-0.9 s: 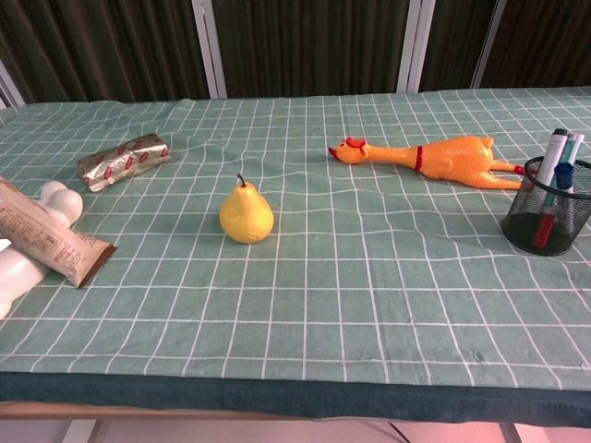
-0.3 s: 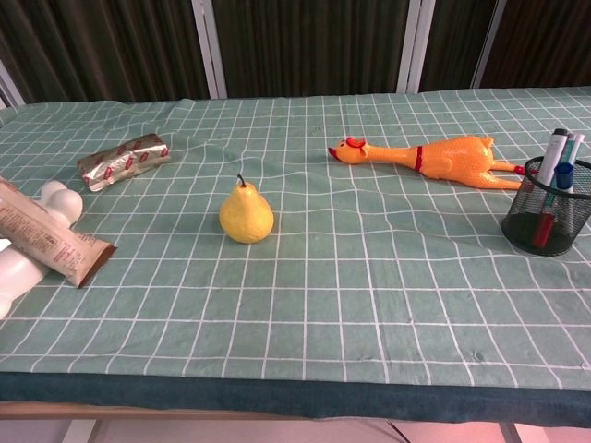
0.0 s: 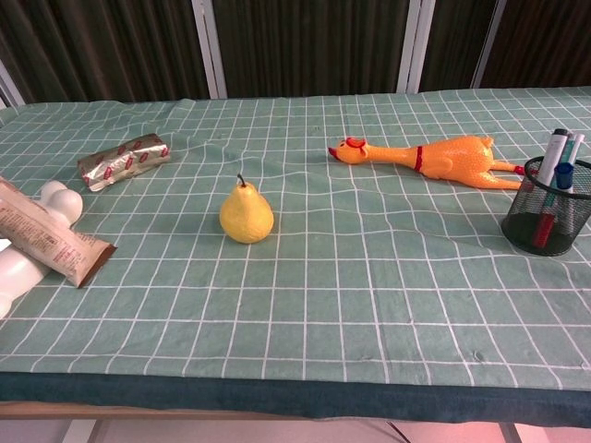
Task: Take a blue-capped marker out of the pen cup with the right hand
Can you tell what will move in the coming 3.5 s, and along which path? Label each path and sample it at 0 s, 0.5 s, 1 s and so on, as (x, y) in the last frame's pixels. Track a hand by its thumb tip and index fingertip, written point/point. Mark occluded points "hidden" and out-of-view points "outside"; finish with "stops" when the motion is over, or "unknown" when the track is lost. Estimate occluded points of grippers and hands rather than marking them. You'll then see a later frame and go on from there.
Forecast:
blue-capped marker: (552, 200) (549, 198) (549, 198) (550, 191) (520, 134) (477, 143) (470, 191) (466, 197)
right robot hand: outside (568, 175)/(561, 151) (563, 186)/(552, 162) (565, 176)/(552, 157) (530, 116)/(518, 96) (474, 130)/(465, 112) (455, 189)/(444, 156) (491, 178)/(467, 72)

